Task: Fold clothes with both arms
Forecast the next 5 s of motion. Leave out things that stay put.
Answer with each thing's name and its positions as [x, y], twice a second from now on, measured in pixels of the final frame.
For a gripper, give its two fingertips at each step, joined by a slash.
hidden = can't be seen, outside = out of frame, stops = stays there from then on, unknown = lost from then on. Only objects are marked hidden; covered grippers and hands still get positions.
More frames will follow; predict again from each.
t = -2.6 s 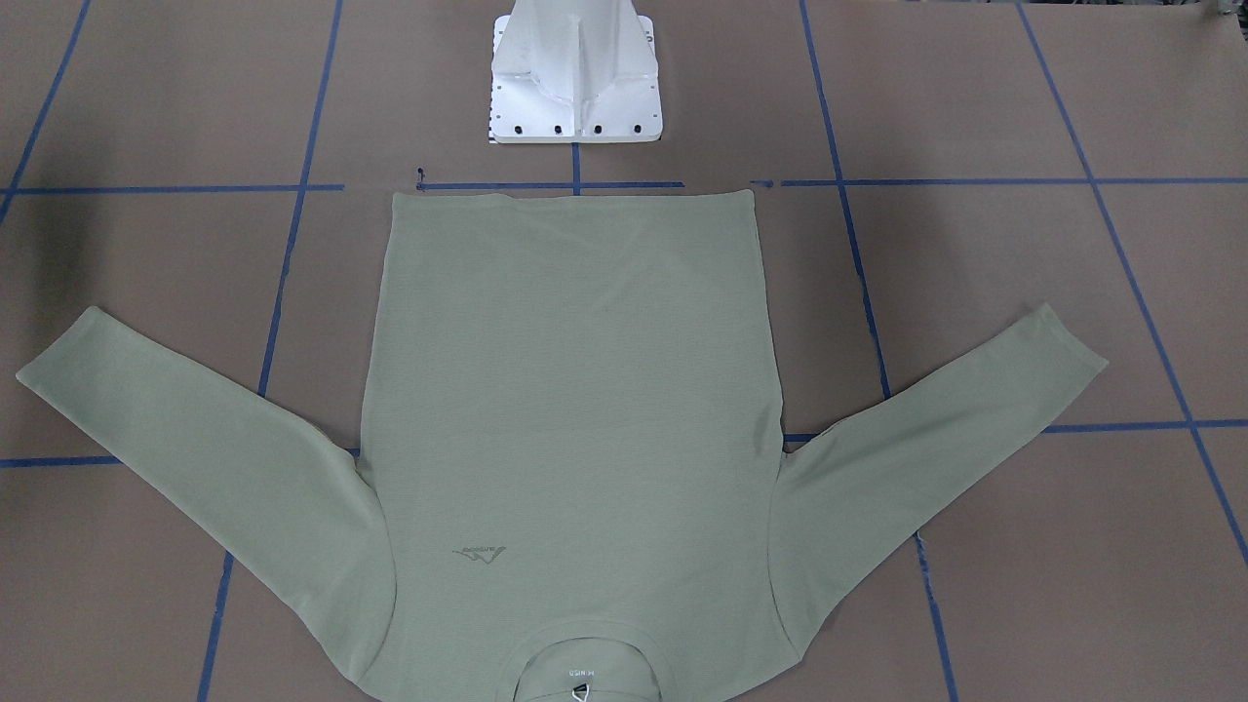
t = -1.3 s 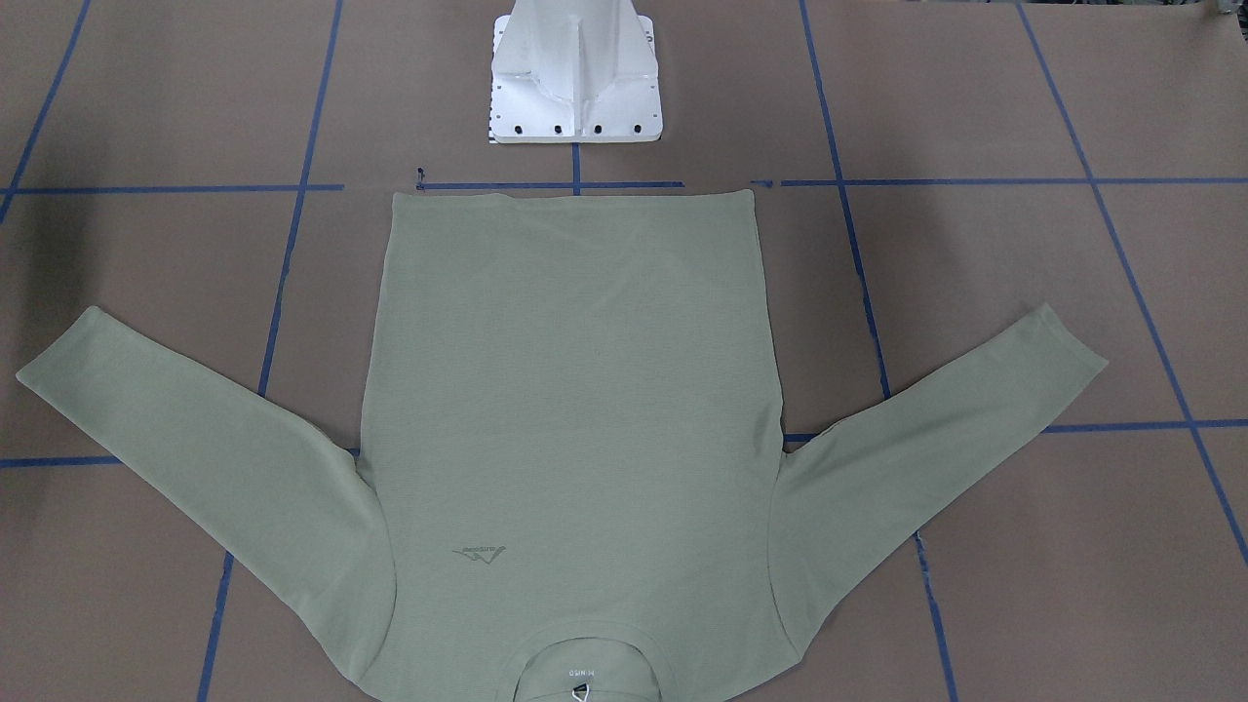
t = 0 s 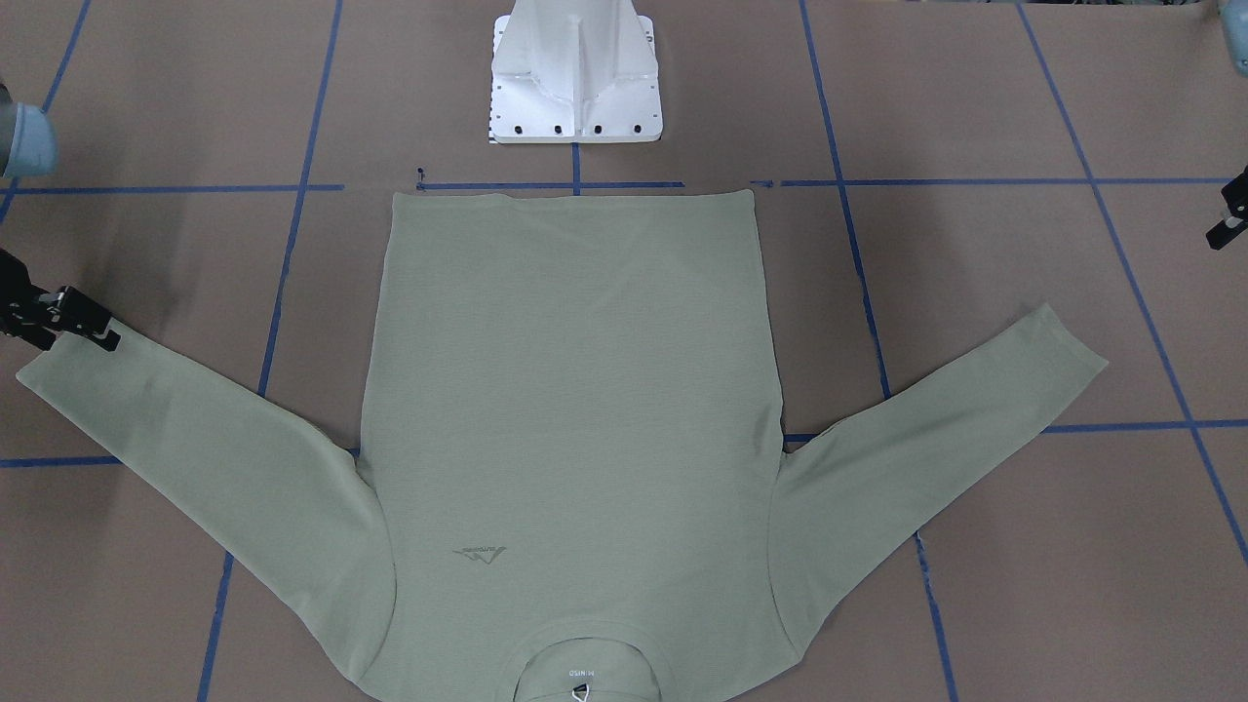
green long-sleeve shirt: [571, 466] [571, 466] [571, 466] [571, 466] [571, 466] [581, 467] [595, 469] [606, 468] [616, 465] [627, 462] [628, 462]
robot's left gripper: outside/[1211, 246] outside/[1211, 246] outside/[1211, 246] outside/[1217, 249] outside/[1221, 249] outside/[1220, 248] outside/[1218, 248] outside/[1218, 247] outside/[1220, 247] outside/[1217, 251] [1236, 309]/[1164, 293]
robot's right gripper: [112, 346]/[54, 346] [77, 363]/[32, 364] [54, 369]/[9, 370] [51, 373]/[10, 373] [38, 376]/[34, 376] [57, 372]/[56, 372] [272, 373]/[271, 373] [571, 360]/[569, 360] [725, 362]/[723, 361] [765, 376]/[748, 373] [760, 381]/[693, 366]

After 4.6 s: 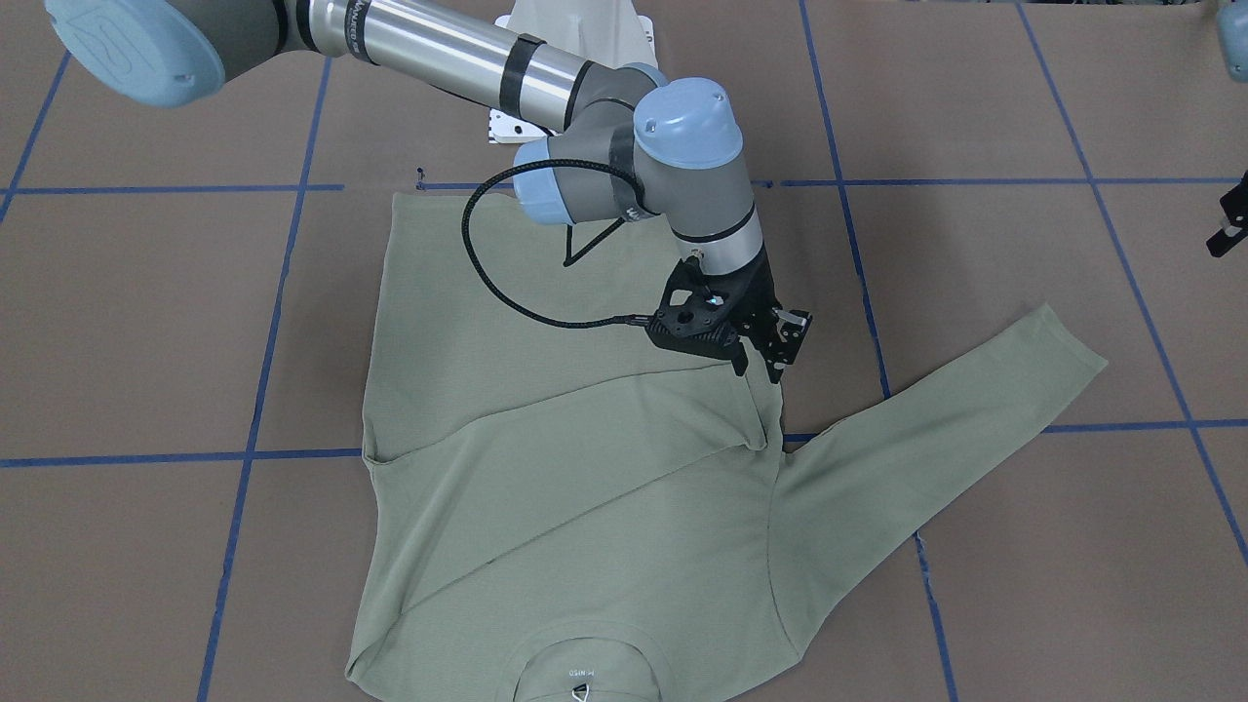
green long-sleeve shirt: [628, 462] [628, 462] [628, 462] [628, 462] [627, 462] [627, 462] [626, 462] [614, 464] [603, 465] [592, 466] [583, 465]
robot's left gripper: outside/[1213, 253] [1232, 315]/[1162, 301] [1182, 345]/[1122, 335] [1149, 352]/[1099, 343] [1120, 362]/[1080, 355] [1110, 362]/[1080, 356] [1077, 349]/[1075, 349] [1018, 343]/[1017, 343] [809, 329]/[808, 329] [540, 328]/[538, 328] [399, 349]/[398, 349]
robot's right gripper: [772, 378]/[747, 373] [743, 382]/[675, 366] [570, 378]/[510, 362] [476, 350]/[419, 339] [454, 344]/[397, 332] [448, 346]/[392, 331] [445, 338]/[389, 325] [432, 332]/[374, 322] [312, 338]/[257, 325] [154, 338]/[99, 323] [125, 336]/[70, 321]

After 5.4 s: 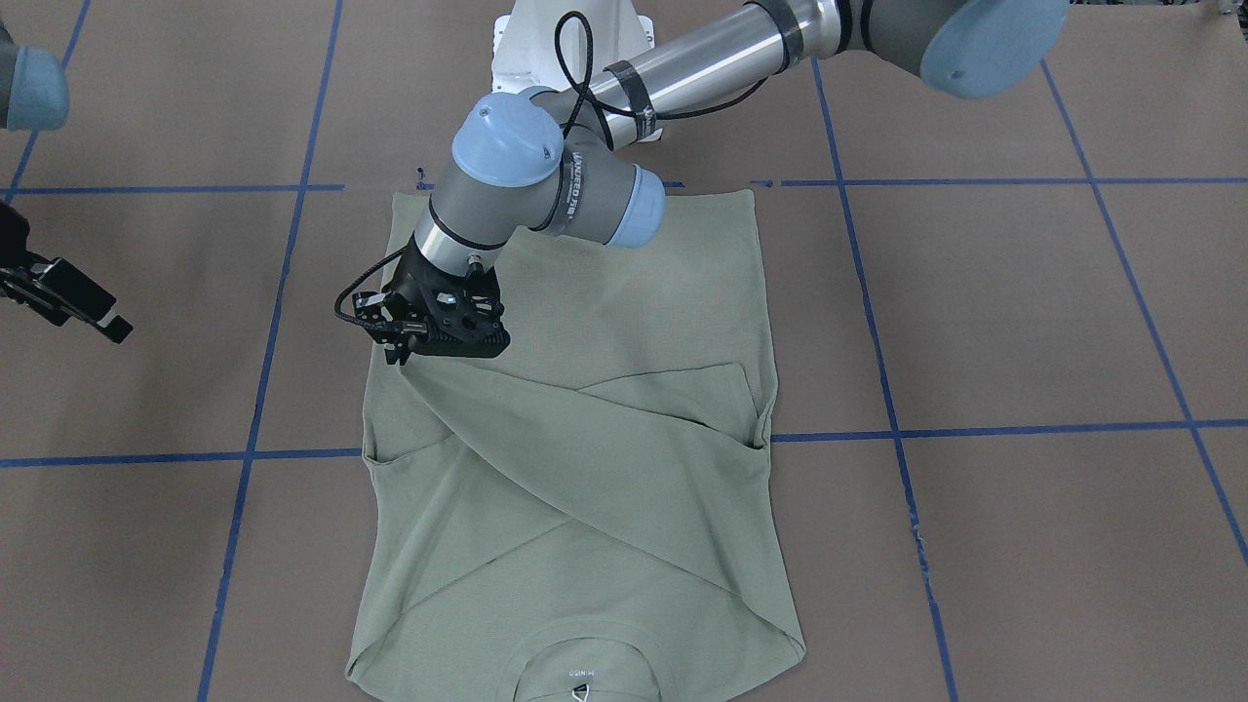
robot's left gripper: [398, 362]/[386, 361] [456, 335]/[389, 326] [586, 321]/[526, 315] [660, 322]/[604, 317] [673, 318]/[618, 314] [674, 319]/[619, 315] [674, 324]/[619, 320] [673, 323]/[618, 319] [678, 301]/[626, 303] [696, 234]/[646, 240] [735, 223]/[687, 235]
robot's right gripper: [126, 337]/[71, 321] [180, 336]/[126, 320] [372, 278]/[321, 262] [441, 221]/[394, 204] [436, 221]/[397, 203] [423, 223]/[390, 202] [422, 218]/[390, 198] [413, 212]/[402, 206] [411, 205]/[409, 204] stops

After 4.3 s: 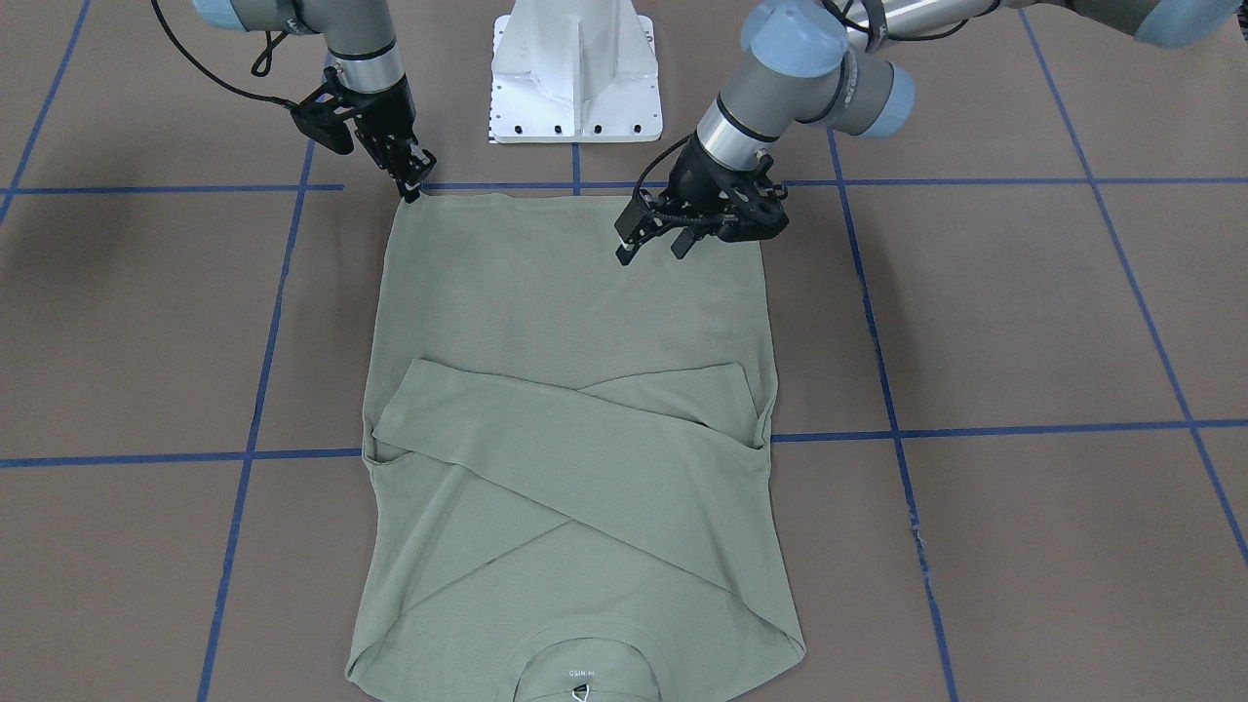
green long-sleeve shirt: [575, 464] [575, 464] [575, 464] [575, 464] [575, 464] [575, 460] [574, 434] [572, 408] [572, 402] [574, 440] [575, 478]
robot's left gripper: [675, 257]/[624, 261] [722, 226]/[673, 236] [750, 220]/[702, 234] [765, 209]/[718, 224] [763, 201]/[724, 215] [752, 202]/[730, 210] [734, 183]/[732, 184] [721, 122]/[719, 123] [721, 111]/[719, 111] [739, 223]/[737, 223] [790, 363]/[788, 364]
robot's right gripper: [413, 201]/[411, 200] [412, 199]/[411, 198] [414, 199]/[412, 198] [415, 199]/[413, 198] [413, 199]/[412, 198] [415, 198]/[414, 198] [414, 188]/[412, 187] [388, 146]/[386, 145] [367, 149]/[366, 149] [352, 276]/[350, 275] [336, 424]/[334, 423]

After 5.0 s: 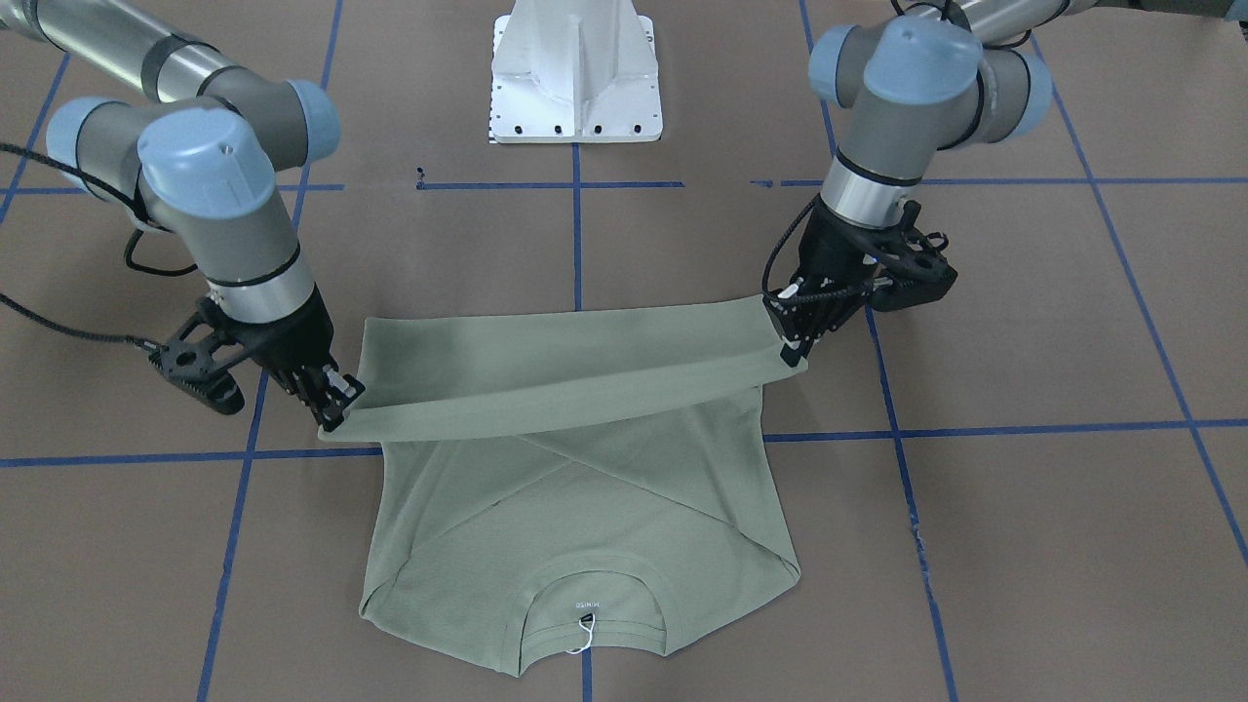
green long-sleeve shirt: [575, 478] [576, 481] [576, 485] [577, 489] [577, 489] [577, 489] [577, 489] [552, 454] [527, 419] [506, 375] [486, 329]
robot's left gripper: [789, 359]/[787, 360] [802, 468]/[800, 468] [803, 509]/[801, 510] [815, 523]/[810, 525] [863, 529]/[826, 544] [855, 518]/[819, 532] [851, 516]/[815, 529] [848, 516]/[811, 529] [815, 479]/[778, 488] [770, 398]/[731, 401] [742, 319]/[703, 326]
robot's right gripper: [336, 420]/[334, 419] [356, 521]/[354, 520] [344, 542]/[342, 541] [357, 550]/[339, 539] [377, 497]/[316, 471] [402, 395]/[352, 373] [400, 378]/[368, 362] [380, 360]/[377, 359] [381, 259]/[380, 258] [410, 118]/[409, 117] [430, 110]/[397, 93]

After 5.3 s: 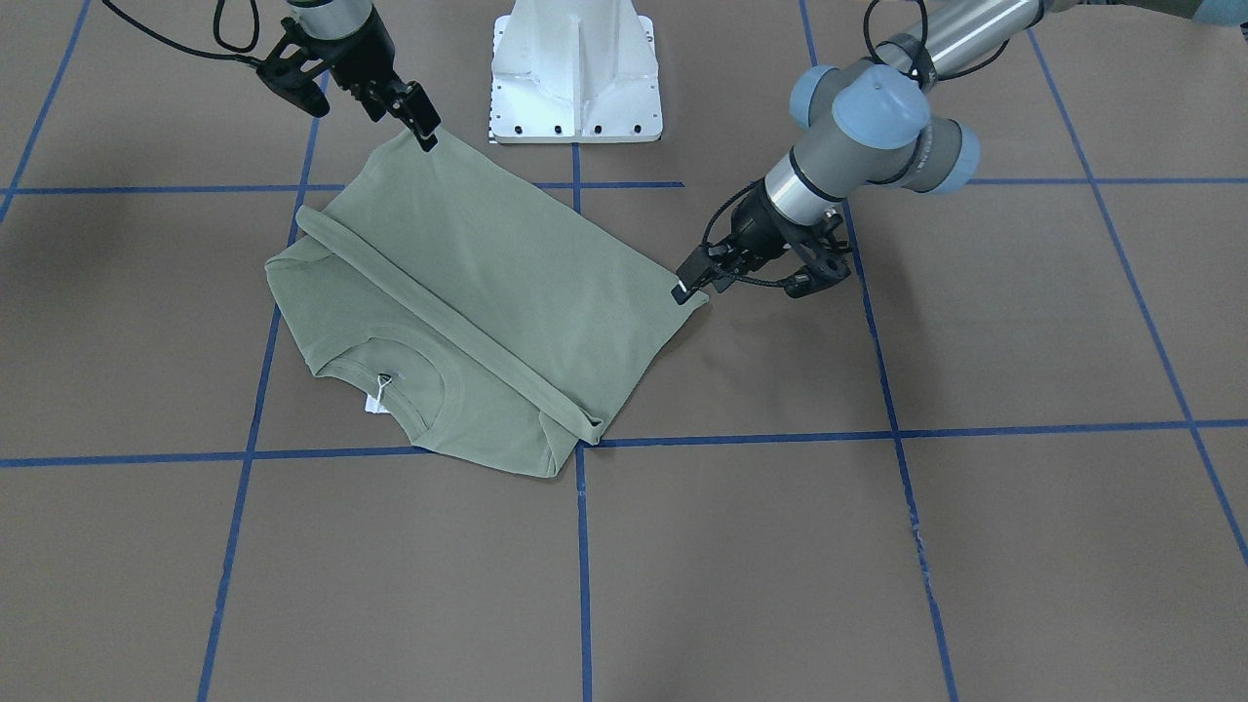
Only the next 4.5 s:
green long-sleeve shirt: [476, 304] [476, 304] [476, 304] [476, 304] [485, 319] [517, 368] [549, 418] [562, 437] [567, 446] [573, 455]
robot's left gripper: [713, 289]/[676, 300] [704, 287]/[668, 300] [704, 289]/[669, 302] [703, 293]/[674, 305] [697, 303]/[692, 306] [726, 361]/[725, 361] [729, 560]/[726, 561] [741, 623]/[738, 624] [743, 578]/[717, 586] [774, 510]/[737, 518]
robot's right gripper: [429, 150]/[384, 124] [414, 180]/[370, 151] [411, 186]/[367, 157] [410, 189]/[366, 159] [409, 189]/[365, 159] [410, 189]/[366, 159] [402, 203]/[359, 171] [414, 210]/[371, 180] [478, 235]/[429, 209] [508, 233]/[441, 228]

